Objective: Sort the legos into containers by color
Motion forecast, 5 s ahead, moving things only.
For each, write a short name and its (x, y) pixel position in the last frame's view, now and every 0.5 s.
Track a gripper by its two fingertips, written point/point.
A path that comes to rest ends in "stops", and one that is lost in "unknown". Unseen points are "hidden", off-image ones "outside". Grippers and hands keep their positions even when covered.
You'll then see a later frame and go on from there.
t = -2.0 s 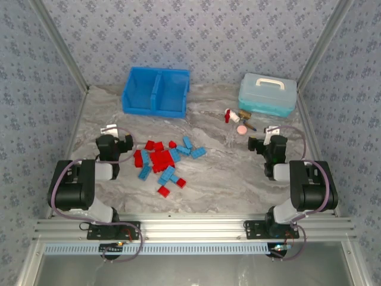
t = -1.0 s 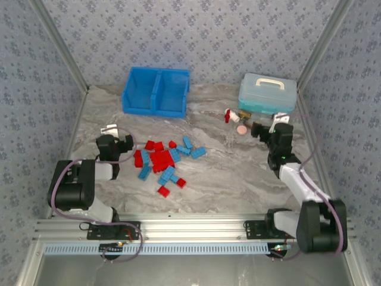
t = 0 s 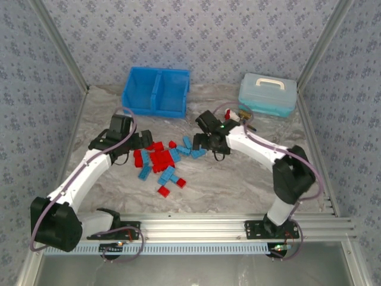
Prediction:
blue lego brick: (198, 153) (198, 153) (200, 155) hidden hidden hidden hidden (170, 94) stops
robot's left gripper: (126, 142)/(147, 137) (138, 138)/(157, 145) (142, 141)/(159, 151) (143, 141)/(159, 153) (132, 132)/(152, 145) (125, 131)/(146, 141) (125, 132)/(146, 140) (123, 143)/(141, 137) (129, 168)/(139, 163) (132, 165)/(143, 161) (138, 159)/(145, 157)
robot's right gripper: (199, 146)/(220, 149) (195, 149)/(212, 157) (199, 153)/(209, 158) (205, 147)/(210, 148) (159, 98)/(164, 98) (165, 98)/(171, 98) (162, 95)/(172, 96) (173, 79)/(193, 78) (209, 128)/(230, 129) stops

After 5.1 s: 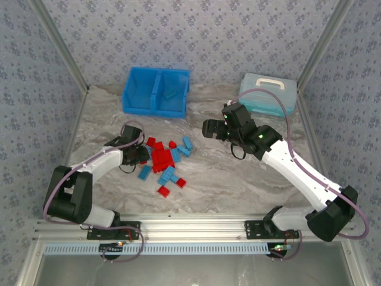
red lego brick: (142, 160) (140, 163) hidden hidden (139, 160) (139, 163) (140, 140) (140, 117) (141, 95) stops
robot's left gripper: (138, 159)/(145, 156) (132, 166)/(141, 162) (134, 165)/(145, 161) (133, 165)/(146, 160) (132, 158)/(145, 155) (136, 159)/(142, 158) (130, 112)/(136, 110) (132, 95)/(139, 93) (121, 105)/(133, 100) (130, 165)/(141, 159) (130, 158)/(141, 154)
robot's right gripper: (207, 127)/(230, 129) (207, 127)/(229, 130) (205, 129)/(227, 131) (205, 129)/(227, 131) (205, 128)/(228, 131) (205, 128)/(228, 131) (205, 128)/(228, 132) (207, 131)/(230, 134) (206, 130)/(229, 133) (195, 132)/(217, 133) (196, 134)/(218, 134)

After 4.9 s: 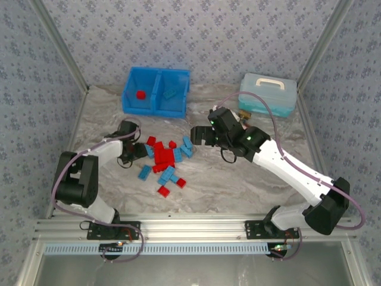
robot's left gripper: (131, 159)/(142, 154) (131, 154)/(137, 152) (130, 105)/(136, 102) (133, 98)/(140, 95) (129, 98)/(137, 94) (115, 126)/(133, 124) (117, 136)/(138, 135) (117, 135)/(138, 133) (114, 136)/(135, 134) stops
robot's right gripper: (195, 134)/(218, 134) (197, 133)/(219, 134) (197, 132)/(219, 134) (201, 133)/(224, 136) (197, 140)/(220, 138) (183, 146)/(197, 138) (182, 142)/(191, 139) (186, 139)/(190, 138) (164, 89)/(169, 89) (162, 98)/(167, 98) (164, 88)/(177, 85)

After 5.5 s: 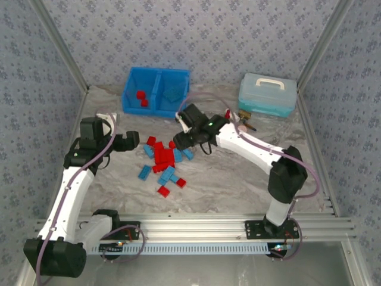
blue lego brick: (187, 153) (187, 153) hidden (170, 94) hidden hidden (166, 93) stops
robot's left gripper: (114, 136)/(136, 135) (137, 140)/(154, 144) (136, 141)/(153, 145) (125, 135)/(145, 140) (124, 135)/(145, 140) (123, 135)/(144, 140) (126, 147)/(144, 141) (159, 145)/(174, 143) (167, 139)/(179, 143) (169, 144)/(177, 147) (166, 133)/(172, 135)
robot's right gripper: (179, 142)/(192, 136) (186, 155)/(194, 151) (188, 145)/(192, 143) (166, 92)/(171, 92) (169, 95)/(173, 95) (165, 90)/(175, 90) (201, 113)/(225, 108) (211, 127)/(234, 126) (215, 129)/(239, 129) stops

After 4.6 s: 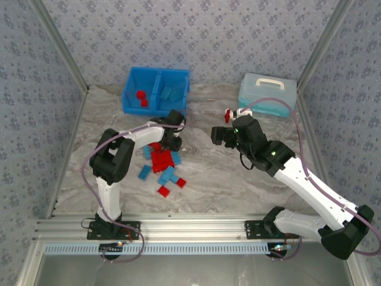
red lego brick: (157, 146) (157, 146) (157, 146) (157, 146) (157, 146) hidden hidden hidden hidden hidden (143, 101)
robot's left gripper: (170, 145)/(176, 147) (161, 121)/(168, 122) (133, 83)/(139, 81) (132, 89)/(142, 86) (141, 124)/(152, 122) (146, 152)/(161, 147) (151, 148)/(162, 144) (155, 141)/(161, 139) (135, 98)/(141, 96) (137, 87)/(142, 85) (137, 86)/(147, 82)
robot's right gripper: (217, 130)/(240, 130) (217, 130)/(241, 132) (219, 132)/(242, 134) (220, 132)/(243, 136) (214, 133)/(237, 136) (211, 133)/(234, 136) (213, 133)/(236, 135) (214, 134)/(237, 137) (196, 144)/(218, 140) (193, 147)/(215, 143) (193, 147)/(215, 142)

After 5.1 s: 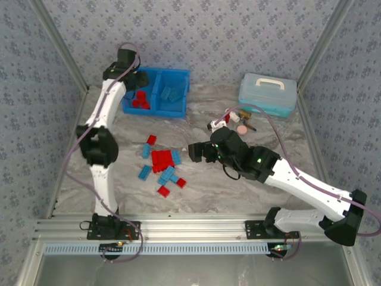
blue lego brick: (146, 151) (146, 151) (146, 151) (146, 148) (147, 144) hidden (169, 104) stops
robot's left gripper: (134, 85)/(144, 81) (138, 137)/(150, 134) (141, 154)/(151, 153) (144, 152)/(148, 151) (150, 115)/(154, 114) (166, 93)/(170, 93) (164, 92)/(173, 92) (148, 116)/(160, 117) (146, 141)/(160, 144) (148, 141)/(153, 141) (139, 99)/(145, 99)
robot's right gripper: (192, 146)/(215, 142) (190, 148)/(213, 143) (188, 149)/(211, 144) (190, 148)/(213, 143) (191, 147)/(214, 143) (196, 142)/(220, 139) (200, 144)/(223, 142) (197, 145)/(221, 143) stops

